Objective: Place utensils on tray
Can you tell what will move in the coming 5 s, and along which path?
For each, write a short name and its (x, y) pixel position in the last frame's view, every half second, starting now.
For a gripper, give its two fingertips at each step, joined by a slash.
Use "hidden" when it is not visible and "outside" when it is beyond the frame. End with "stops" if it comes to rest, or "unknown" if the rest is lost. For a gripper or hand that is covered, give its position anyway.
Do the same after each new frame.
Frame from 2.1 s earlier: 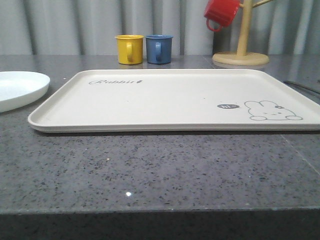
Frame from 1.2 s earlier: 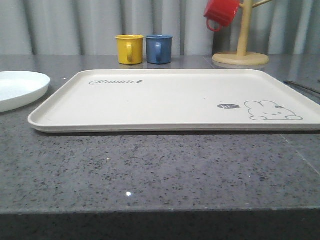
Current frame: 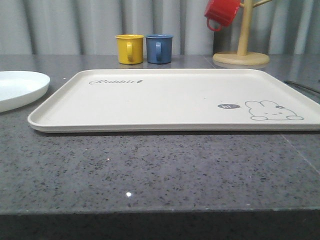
white round plate: (18, 90) (18, 90) (18, 90) (18, 90) (18, 90) (18, 90) (18, 90) (17, 88) (15, 80) (54, 84) (92, 87)
left gripper: outside outside outside outside outside outside (16, 104)/(0, 89) (12, 109)/(4, 97) (6, 94)/(1, 84) (58, 99)/(51, 88) (109, 104)/(101, 93)

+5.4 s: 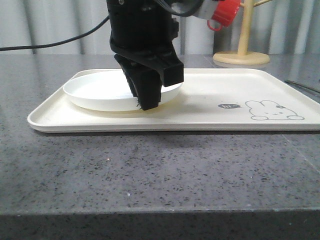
left gripper: (150, 108)/(141, 96) (162, 104)/(138, 84) (137, 58)/(114, 40) (94, 30)/(81, 15) outside outside outside outside outside outside outside

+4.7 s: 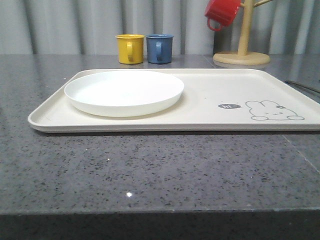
metal fork: (305, 88) (305, 88) (305, 88) (305, 88) (292, 86) (257, 83) (225, 82) (209, 98) stops
right gripper: outside outside (314, 89)/(319, 89) (313, 97)/(319, 97) (299, 93)/(303, 93) (253, 85)/(259, 84) (212, 81)/(219, 80) (200, 96)/(207, 95) (200, 91)/(212, 90) (231, 63)/(247, 62) outside

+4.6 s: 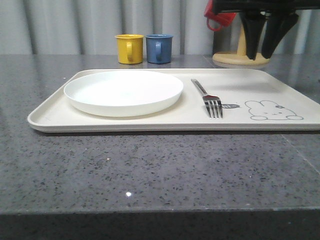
pair of metal chopsticks: hidden hidden hidden hidden hidden hidden hidden (289, 47) (258, 78) (247, 95) (245, 97)
right gripper: (251, 59)/(266, 58) outside outside outside outside outside outside (289, 52)/(298, 52) (253, 80)/(263, 80) (242, 96)/(252, 96) (239, 97)/(249, 97)

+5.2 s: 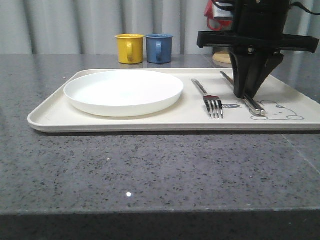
metal spoon: hidden hidden hidden hidden hidden hidden hidden (311, 47) (298, 68) (289, 85) (286, 99)
right gripper: (239, 97)/(250, 97) (253, 91)/(273, 89) outside outside outside outside outside (319, 64)/(319, 64) (292, 69)/(300, 70) (279, 82)/(287, 83) (272, 96)/(284, 96)

